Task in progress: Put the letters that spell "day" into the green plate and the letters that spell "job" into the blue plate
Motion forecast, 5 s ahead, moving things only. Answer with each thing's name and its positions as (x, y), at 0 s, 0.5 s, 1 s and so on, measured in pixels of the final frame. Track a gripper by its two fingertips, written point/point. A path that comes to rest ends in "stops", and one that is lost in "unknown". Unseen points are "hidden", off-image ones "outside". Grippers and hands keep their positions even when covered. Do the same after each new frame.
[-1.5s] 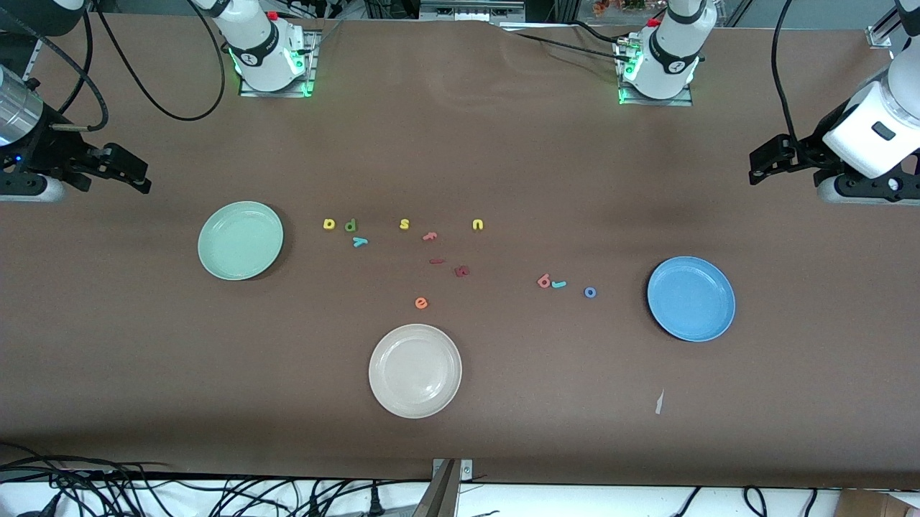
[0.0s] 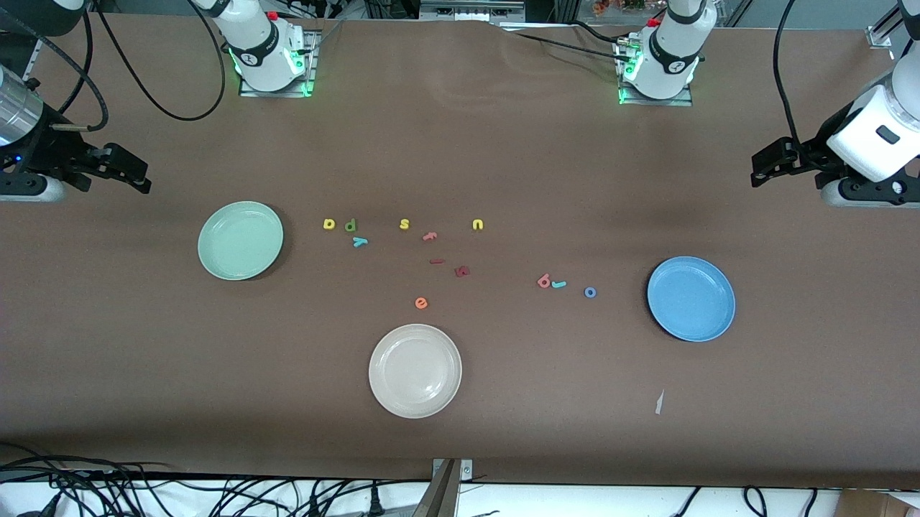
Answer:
robot's right gripper: (91, 187)/(146, 189) (91, 187)/(146, 189) (91, 187)/(146, 189) (91, 187)/(146, 189) (91, 187)/(146, 189) (91, 187)/(146, 189) (91, 187)/(146, 189) (95, 182)/(149, 184) (163, 191)/(213, 191) (269, 192)/(306, 208) (310, 204)/(336, 231)

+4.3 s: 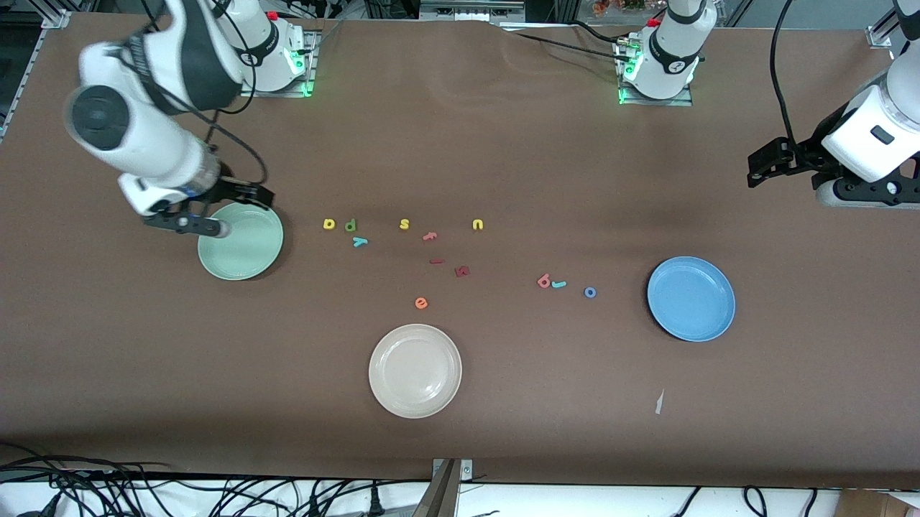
yellow letter a: (329, 224) hidden hidden hidden hidden hidden hidden hidden hidden (260, 227) (260, 227)
robot's left gripper: (751, 181)/(810, 183) (749, 180)/(808, 183) (748, 180)/(807, 183) (747, 180)/(806, 183) (737, 179)/(797, 184) (671, 198)/(727, 210) (630, 235)/(679, 247) (607, 244)/(652, 256) (590, 248)/(631, 260) (578, 268)/(616, 282) (575, 273)/(611, 286)
robot's right gripper: (223, 198)/(267, 206) (299, 197)/(329, 221) (319, 212)/(343, 238) (322, 212)/(343, 237) (322, 216)/(337, 235) (325, 224)/(333, 233) (285, 223)/(295, 232) (235, 223)/(261, 238) (295, 209)/(328, 228) (324, 205)/(357, 220) (334, 212)/(366, 226)

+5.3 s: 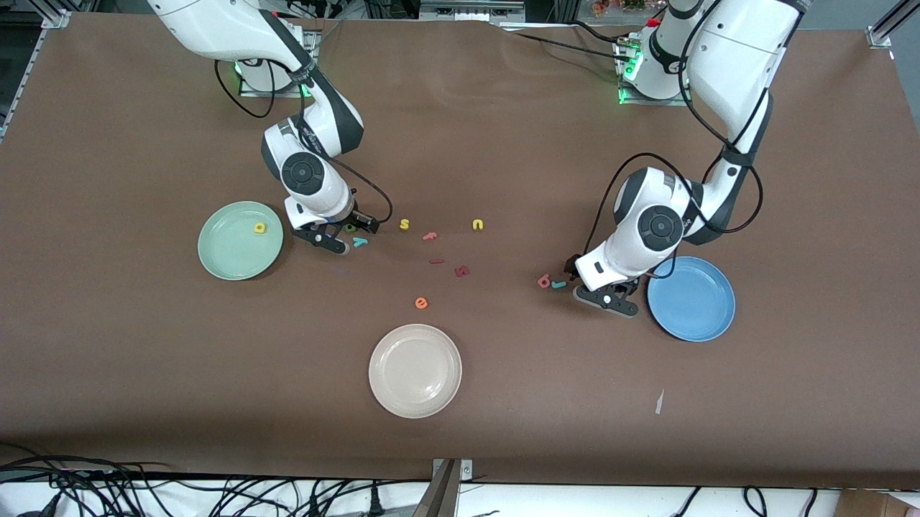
green letter d: (351, 225) hidden hidden hidden hidden hidden (241, 238) stops
robot's left gripper: (573, 277)/(608, 290) (576, 280)/(608, 292) (578, 282)/(602, 291) (584, 286)/(597, 292) (585, 288)/(595, 292) (602, 297)/(613, 301) (670, 289)/(682, 293) (669, 283)/(695, 294) (587, 276)/(617, 292) (551, 274)/(577, 291) (553, 276)/(574, 291)
robot's right gripper: (338, 217)/(368, 230) (345, 223)/(366, 230) (342, 227)/(359, 232) (341, 229)/(352, 232) (292, 225)/(304, 226) (231, 236)/(243, 236) (229, 228)/(262, 229) (287, 227)/(324, 238) (336, 229)/(363, 251) (347, 229)/(370, 247) (351, 235)/(369, 250)

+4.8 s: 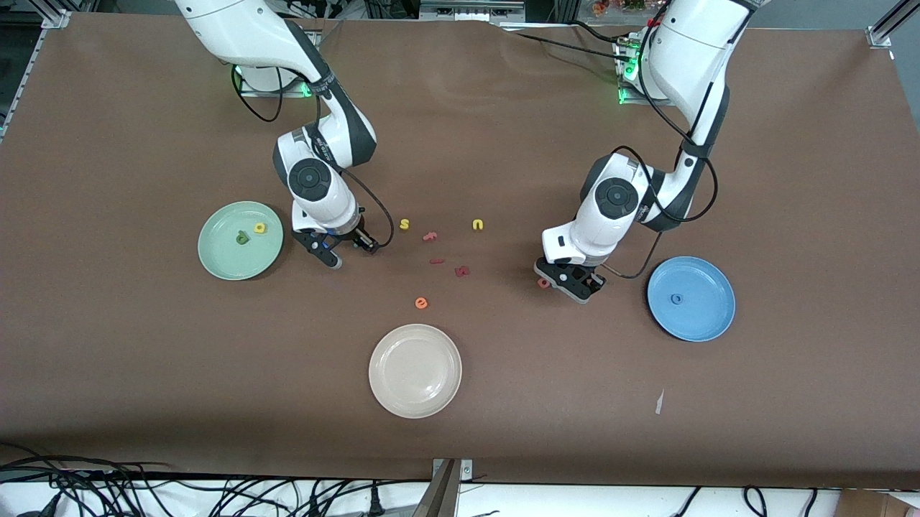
teal letter j: hidden hidden hidden hidden (585, 306) (634, 311) (689, 322) (697, 327) stops
robot's left gripper: (553, 276)/(574, 291) (553, 275)/(575, 291) (555, 277)/(572, 289) (557, 279)/(566, 286) (562, 284)/(566, 286) (638, 311)/(642, 314) (688, 309)/(697, 314) (649, 297)/(677, 318) (567, 271)/(596, 288) (531, 266)/(555, 282) (531, 271)/(554, 286)
robot's right gripper: (351, 234)/(369, 249) (355, 240)/(366, 248) (352, 238)/(359, 243) (324, 232)/(333, 238) (262, 230)/(272, 233) (240, 235)/(267, 241) (257, 249)/(299, 258) (219, 262)/(265, 269) (147, 219)/(200, 219) (156, 208)/(211, 205) (134, 199)/(189, 195)

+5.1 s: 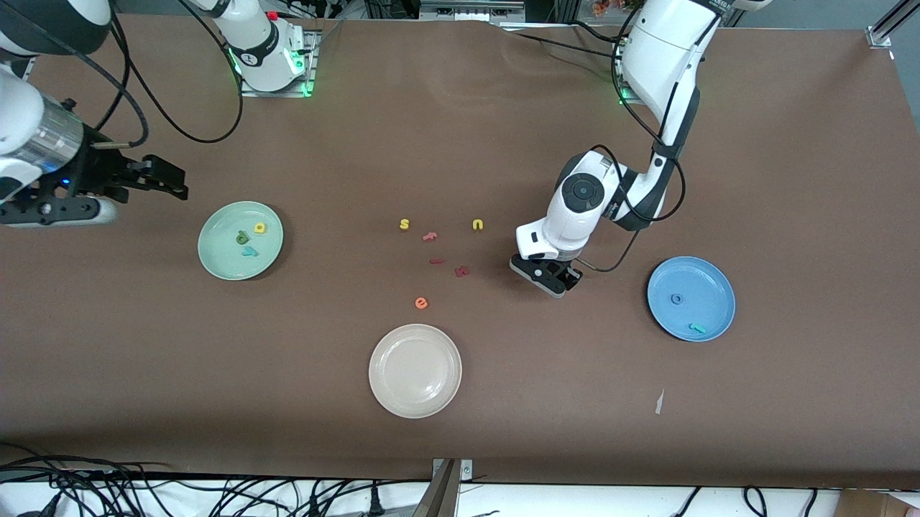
red letter b: hidden hidden (553, 299) (638, 312) (698, 298) stops
robot's left gripper: (531, 271)/(554, 286) (534, 275)/(549, 285) (542, 287)/(552, 293) (647, 310)/(659, 317) (693, 291)/(706, 298) (694, 282)/(732, 301) (715, 261)/(760, 281) (742, 191)/(792, 213) (762, 146)/(819, 159) (750, 166)/(808, 170) (736, 172)/(795, 177)
robot's right gripper: (129, 197)/(184, 194) (108, 173)/(164, 171) (105, 170)/(161, 168) (99, 171)/(154, 170) (107, 171)/(162, 170) (104, 185)/(160, 184) (100, 178)/(157, 177) (99, 162)/(156, 161) stops

